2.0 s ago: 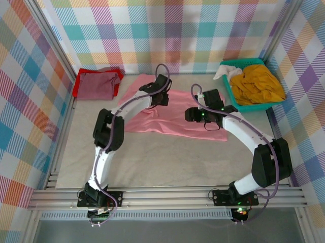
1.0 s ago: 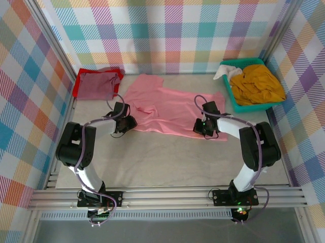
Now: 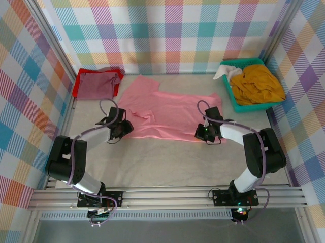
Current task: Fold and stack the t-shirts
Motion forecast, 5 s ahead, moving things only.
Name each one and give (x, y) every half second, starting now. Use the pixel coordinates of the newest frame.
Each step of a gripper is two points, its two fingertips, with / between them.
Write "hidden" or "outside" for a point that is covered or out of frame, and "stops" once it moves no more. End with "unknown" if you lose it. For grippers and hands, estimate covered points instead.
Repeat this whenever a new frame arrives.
robot's left gripper: (125, 130)/(129, 128) (132, 114)/(138, 110) (137, 111)/(140, 110) (143, 103)/(146, 101) (138, 113)/(144, 111) (143, 105)/(143, 104) (136, 112)/(143, 109) (137, 111)/(144, 109) (143, 106)/(143, 106) (139, 112)/(146, 110) (137, 113)/(145, 110)
robot's right gripper: (196, 136)/(196, 136) (192, 125)/(195, 126) (193, 124)/(196, 125) (193, 124)/(196, 125) (193, 125)/(197, 126) stops

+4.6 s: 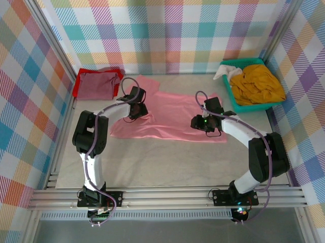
robot's left gripper: (137, 115)/(144, 112) (138, 113)/(146, 110) (142, 112)/(144, 112) (145, 105)/(145, 105) (136, 110)/(141, 107) (120, 132)/(124, 130) (117, 138)/(118, 136) (116, 140)/(118, 138) stops
robot's right gripper: (193, 125)/(198, 126) (192, 125)/(198, 127) (191, 125)/(197, 127) (191, 124)/(197, 125) (177, 119)/(184, 118) (146, 109)/(153, 107) (139, 117)/(145, 112) (138, 118)/(140, 116) (148, 106)/(150, 104) (150, 116)/(155, 115) (146, 113)/(150, 114)

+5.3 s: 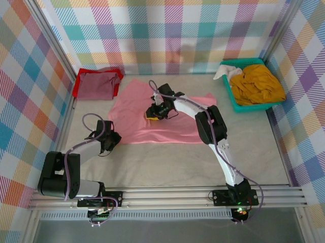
robot's left gripper: (115, 141)/(117, 139) (115, 141)/(117, 139) (115, 141)/(117, 139) (115, 141)/(117, 139) (115, 141)/(117, 139) (115, 141)/(117, 139) (115, 141)/(117, 139) (115, 140)/(117, 139) (112, 143)/(114, 141) (110, 144)/(112, 141) (110, 153)/(112, 151)
robot's right gripper: (146, 118)/(150, 119) (145, 118)/(146, 118) (151, 115)/(151, 115) (148, 112)/(151, 113) (146, 116)/(149, 117) (147, 119)/(150, 120) (145, 121)/(145, 121) (153, 115)/(153, 115) (167, 122)/(172, 123) (205, 138)/(205, 138) (208, 150)/(208, 150)

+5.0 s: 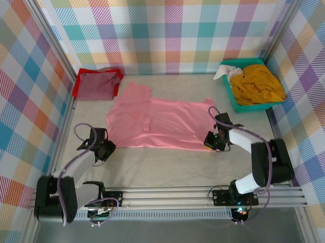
pink t-shirt: (161, 122) (167, 130) (167, 130) (166, 132) (161, 138) stops
robot's left gripper: (110, 151)/(112, 148) (111, 163)/(113, 161) (123, 119)/(123, 119) (123, 130)/(123, 130) (112, 139)/(115, 136) (122, 90)/(128, 89) (124, 96)/(130, 95) (128, 96)/(128, 96) (125, 91)/(125, 91) stops
robot's right gripper: (206, 146)/(206, 146) (211, 158)/(211, 158) (207, 132)/(212, 135) (205, 108)/(211, 111) (201, 108)/(208, 111) (197, 104)/(203, 107) (197, 103)/(204, 106) (198, 103)/(205, 106) (202, 101)/(210, 105) (207, 101)/(216, 104) (207, 106)/(214, 108)

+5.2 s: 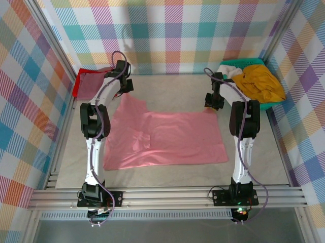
pink t-shirt: (160, 137) (160, 137) (160, 136) (160, 136) (160, 136) (161, 134) (162, 132) (164, 128) (164, 130) (165, 132) (165, 134)
robot's left gripper: (125, 90)/(125, 90) (125, 90)/(125, 90) (123, 85)/(123, 85) (123, 86)/(123, 86) (123, 87)/(123, 87) (118, 85)/(118, 84) (116, 84)/(116, 84) (115, 89)/(115, 89) (111, 90)/(111, 90) (109, 116)/(109, 116) (107, 118)/(107, 118)
robot's right gripper: (208, 107)/(212, 108) (211, 107)/(211, 107) (208, 101)/(214, 103) (206, 109)/(210, 110) (208, 108)/(208, 108) (212, 100)/(212, 100) (214, 97)/(214, 97) (216, 98)/(216, 98) (218, 95)/(218, 95) (221, 104)/(221, 104) (222, 111)/(222, 111)

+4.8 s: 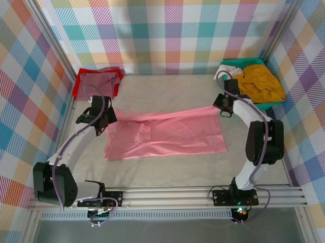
robot's left gripper: (107, 116)/(107, 116) (109, 127)/(109, 127) (109, 140)/(115, 138) (121, 124)/(128, 122) (134, 124)/(138, 124) (137, 125)/(137, 125) (130, 126)/(137, 126) (133, 127)/(133, 127) (135, 135)/(135, 135) (137, 145)/(140, 145) (121, 139)/(129, 136)
robot's right gripper: (221, 105)/(221, 105) (222, 116)/(222, 116) (223, 120)/(227, 123) (205, 115)/(210, 117) (202, 115)/(208, 118) (202, 116)/(208, 118) (201, 115)/(207, 117) (199, 111)/(206, 114) (198, 113)/(206, 116) stops

